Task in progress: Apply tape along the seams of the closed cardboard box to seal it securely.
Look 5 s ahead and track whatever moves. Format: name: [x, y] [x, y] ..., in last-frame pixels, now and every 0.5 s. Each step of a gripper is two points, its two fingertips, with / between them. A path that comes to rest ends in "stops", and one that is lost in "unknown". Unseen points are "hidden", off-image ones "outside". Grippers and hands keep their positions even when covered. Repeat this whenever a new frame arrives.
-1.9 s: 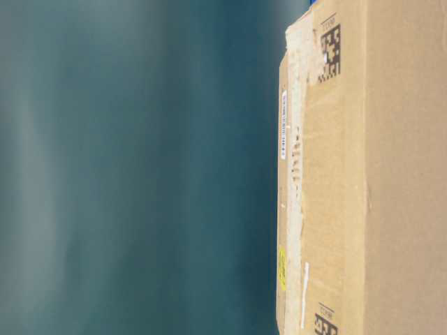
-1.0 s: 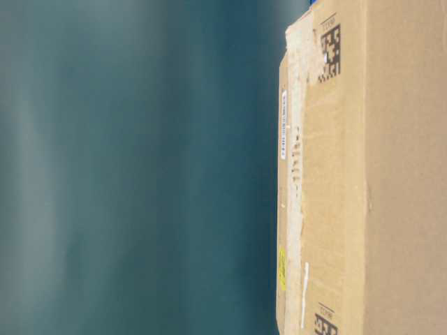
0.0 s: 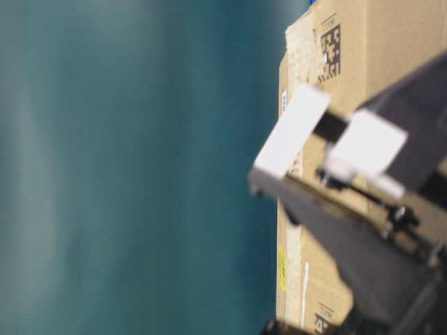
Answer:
strip of tan tape: hidden hidden hidden hidden [268, 84] [243, 127] [264, 158] [285, 177] stops
left gripper: outside outside outside outside [219, 118]/[231, 128] [202, 155]/[211, 161] [236, 189]/[244, 196] [273, 213]/[279, 224] [275, 214]/[281, 225] [276, 214]/[282, 224] [277, 214]/[284, 222]
right gripper: outside outside outside outside outside outside outside outside outside [125, 117]/[136, 116] [214, 164]/[225, 162]

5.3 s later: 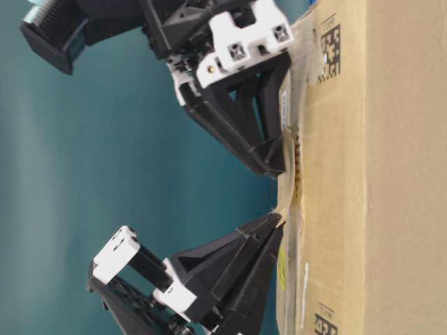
strip of tan tape: [287, 178] [292, 179] [292, 187] [293, 192] [292, 192] [296, 192] [299, 191] [297, 191] [294, 191] [290, 191] [303, 192]
left gripper: [277, 214]/[284, 222] [276, 213]/[283, 219] [255, 197]/[286, 228] [242, 185]/[289, 234] [241, 185]/[286, 237] [257, 201]/[296, 252] [232, 208]/[277, 254] [220, 202]/[262, 237] [238, 194]/[264, 216] [255, 187]/[266, 195] [294, 198]/[301, 205]
right gripper: [272, 175]/[282, 172] [285, 171]/[295, 168] [290, 170]/[300, 166] [295, 167]/[305, 163] [296, 165]/[306, 162] [300, 163]/[310, 159] [304, 161]/[313, 157] [292, 172]/[302, 168] [273, 188]/[282, 185] [254, 205]/[263, 202] [287, 211]/[296, 207]

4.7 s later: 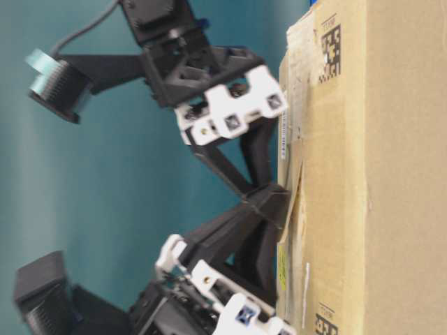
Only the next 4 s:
strip of tan tape: [293, 191] [310, 193] [310, 192] [302, 192] [295, 193] [315, 193] [316, 193] [314, 192] [299, 193]
left gripper: [279, 186]/[287, 193] [304, 206]/[310, 212] [302, 239]/[309, 246] [295, 207]/[304, 214] [288, 175]/[298, 182] [311, 196]/[320, 203] [308, 229]/[318, 235] [307, 237]/[316, 242] [190, 327]/[200, 328]
right gripper: [268, 212]/[277, 209] [298, 210]/[307, 207] [305, 172]/[313, 168] [286, 191]/[296, 187] [268, 210]/[278, 206] [301, 219]/[312, 215] [312, 182]/[322, 177] [309, 159]/[319, 154] [162, 105]/[172, 100]

